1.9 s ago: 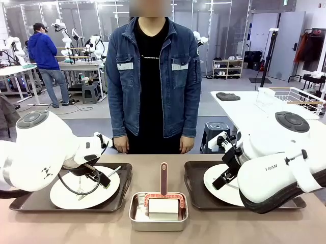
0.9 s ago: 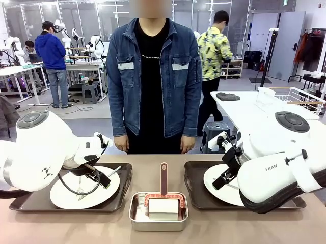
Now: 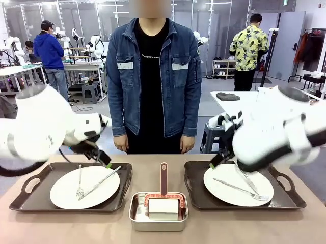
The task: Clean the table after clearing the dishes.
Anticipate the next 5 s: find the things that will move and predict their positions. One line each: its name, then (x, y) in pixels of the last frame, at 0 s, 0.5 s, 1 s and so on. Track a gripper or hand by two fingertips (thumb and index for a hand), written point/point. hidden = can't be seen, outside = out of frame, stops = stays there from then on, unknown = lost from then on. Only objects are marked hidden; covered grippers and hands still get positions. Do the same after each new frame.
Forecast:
dark brown tray: (243, 185) (243, 185) (243, 185) (243, 185) (243, 185) (243, 185) (243, 185) (240, 181) (234, 167) (239, 137) (242, 117)
white plate: (238, 185) (238, 185) (238, 185) (238, 185) (238, 185) (238, 185) (238, 185) (236, 181) (233, 165) (240, 135) (243, 115)
silver fork: (242, 190) (242, 190) (242, 190) (242, 190) (242, 190) (242, 190) (242, 190) (240, 185) (237, 168) (244, 137) (246, 116)
silver knife: (247, 178) (247, 178) (247, 178) (247, 178) (247, 178) (247, 178) (247, 178) (243, 173) (234, 159) (237, 131) (241, 113)
hand on the left: (128, 149)/(126, 152) (129, 149)/(126, 152) (129, 149)/(126, 152) (130, 149)/(128, 152) (137, 150)/(134, 153) (151, 151)/(149, 154) (174, 157)/(172, 163) (187, 170)/(183, 177) (191, 167)/(189, 173) (218, 143)/(215, 147) (237, 124)/(234, 128)
hand on the right: (181, 150)/(183, 154) (181, 150)/(183, 154) (180, 150)/(182, 154) (182, 150)/(184, 153) (195, 149)/(197, 153) (228, 147)/(230, 151) (260, 152)/(265, 155) (256, 160)/(265, 160) (236, 145)/(243, 144) (227, 122)/(232, 120) outside
robot's left gripper: (108, 169)/(92, 159) (91, 133)/(82, 136) (23, 133)/(25, 147) outside outside stops
robot's right gripper: (230, 159)/(214, 169) (234, 140)/(223, 136) (286, 154)/(287, 138) (320, 168)/(321, 150) stops

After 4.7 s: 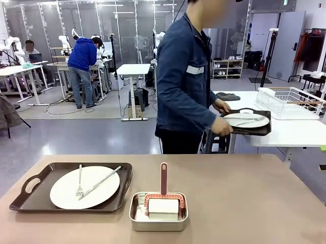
dark brown tray: (243, 122) (241, 113) (244, 112) (246, 111) stops
white plate: (246, 120) (242, 111) (243, 110) stops
silver fork: (248, 122) (244, 112) (245, 111) (246, 111) (247, 110) (247, 110) (243, 109) stops
silver knife: (241, 118) (240, 110) (241, 109) (242, 108) (242, 108) (242, 108) hidden hidden hidden hidden hidden
hand on the left: (232, 129)/(228, 134) (241, 120)/(238, 125) (240, 119)/(237, 124) (238, 118)/(235, 123) (238, 118)/(235, 123) (242, 112)/(240, 117) (246, 108)/(248, 112) outside outside outside outside
robot's right gripper: (319, 168)/(319, 149) (319, 168)/(319, 150) (289, 138)/(286, 125) (226, 129)/(220, 128) (198, 153)/(192, 159) (196, 156)/(192, 163) (196, 155)/(191, 163) (177, 162)/(174, 172) (170, 165)/(170, 175) (166, 172)/(166, 182) (164, 179)/(164, 184)

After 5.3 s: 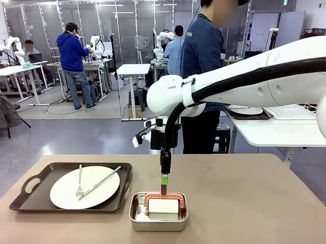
pink lint roller: (164, 196) (164, 195) (164, 190) (172, 169) (199, 162) (199, 163) (202, 162) (201, 168) (200, 175) (209, 178) (233, 178)
silver fork: (241, 108) (241, 108) (241, 108) (241, 108) hidden hidden hidden hidden (242, 93) (256, 86) (265, 87)
dark gray cloth: hidden hidden hidden (230, 88) hidden hidden (244, 93) (244, 92) (236, 93) hidden hidden
hand on the left: outside outside outside (270, 85)/(268, 90) outside (242, 87)/(242, 92) (242, 88)/(241, 93) (241, 88)/(240, 94) (243, 88)/(242, 94) (259, 81)/(257, 87) (267, 82)/(266, 87)
robot's right gripper: (164, 180)/(164, 183) (164, 181)/(164, 183) (164, 179)/(164, 180) (177, 151)/(175, 152) (210, 154)/(206, 153) (210, 154)/(206, 153) (215, 154)/(212, 151) (211, 162)/(208, 159) (211, 172)/(208, 169) (218, 174)/(215, 171) (243, 175)/(240, 172)

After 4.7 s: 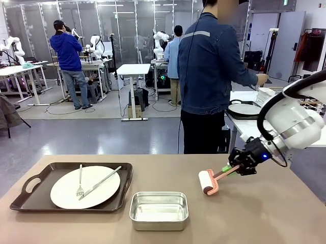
pink lint roller: (215, 178) (244, 178) (273, 176) (289, 175) (292, 153) (293, 153) (293, 153) (293, 154) (286, 146) (267, 126) (230, 136)
white plate: (245, 109) (245, 109) (245, 109) (245, 109) (234, 97) (240, 95) (246, 93) (251, 96) (254, 97) (256, 94) (282, 92)
silver fork: (265, 81) (265, 90) hidden hidden hidden hidden hidden hidden hidden hidden hidden
dark gray cloth: hidden hidden hidden hidden (243, 90) (246, 89) (249, 88) (248, 89) (244, 93) (238, 100) (266, 90)
hand on the left: (268, 77)/(266, 83) (267, 85)/(265, 90) (256, 109)/(255, 113) (252, 110)/(250, 115) (249, 104)/(246, 109) (247, 100)/(244, 105) (245, 95)/(242, 101) (247, 96)/(244, 102) (250, 96)/(248, 101) (256, 92)/(253, 98) (283, 83)/(284, 89)
robot's right gripper: (227, 175)/(224, 171) (255, 174)/(252, 171) (285, 171)/(281, 169) (297, 167)/(293, 165) (303, 145)/(298, 144) (303, 145)/(299, 144) (303, 145)/(299, 144) (303, 145)/(299, 144) (303, 145)/(298, 143) (273, 116)/(269, 117) (217, 122)/(214, 125)

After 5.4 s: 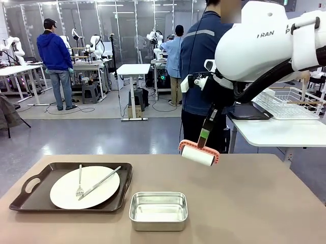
pink lint roller: (201, 144) (204, 141) (170, 164) (156, 177) (156, 184) (156, 191) (156, 195) stops
hand on the left: (305, 76)/(308, 81) (306, 77)/(309, 84) (305, 78)/(306, 84) (240, 111)/(235, 117) (225, 120)/(220, 125) (218, 124)/(214, 129) (212, 125)/(208, 129) (191, 131)/(187, 134) (141, 141)/(138, 144) (138, 142)/(135, 145) (140, 145)/(138, 148)
hand on the right: outside outside outside outside outside outside outside (212, 122)/(213, 126) (196, 136)/(196, 139) (192, 143)/(193, 147) (195, 149)/(197, 153)
robot's right gripper: (206, 133)/(204, 136) (208, 130)/(206, 133) (172, 150)/(172, 154) (155, 164)/(155, 168) (152, 172)/(152, 176) (155, 181)/(155, 185) (156, 181)/(155, 184) (157, 170)/(153, 183) (157, 165)/(154, 179) stops

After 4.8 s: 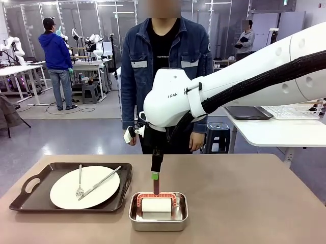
dark brown tray: (74, 187) (74, 187) (74, 187) (74, 187) (74, 187) (74, 187) (74, 187) (74, 187) (78, 184) (86, 175) (94, 166)
white plate: (85, 188) (85, 188) (85, 188) (85, 188) (85, 188) (85, 188) (85, 188) (85, 188) (88, 184) (95, 175) (102, 167)
silver fork: (80, 182) (80, 182) (80, 182) (80, 182) (80, 182) (80, 182) (80, 182) (80, 182) (83, 179) (89, 170) (96, 162)
silver knife: (99, 184) (99, 184) (99, 184) (99, 184) (99, 184) (99, 184) (99, 184) (99, 184) (101, 181) (106, 174) (112, 167)
hand on the left: (136, 142)/(133, 145) (147, 148)/(145, 151) (135, 151)/(133, 155) (121, 152)/(118, 155) (128, 152)/(125, 155) (125, 152)/(122, 155) (100, 149)/(96, 152) (75, 146)/(69, 150) (61, 145)/(54, 149) (64, 147)/(56, 151) (67, 149)/(59, 153)
hand on the right: (190, 147)/(192, 151) (203, 151)/(206, 155) (194, 152)/(197, 155) (178, 152)/(180, 155) (183, 152)/(185, 155) (182, 152)/(184, 155) (174, 148)/(176, 152) (167, 144)/(168, 149) (158, 143)/(160, 149) (148, 148)/(152, 152) (138, 153)/(144, 156)
robot's right gripper: (157, 164)/(154, 178) (157, 164)/(154, 178) (159, 151)/(153, 159) (207, 135)/(210, 122) (272, 161)/(280, 142) (311, 174)/(319, 152) (321, 170)/(325, 147) stops

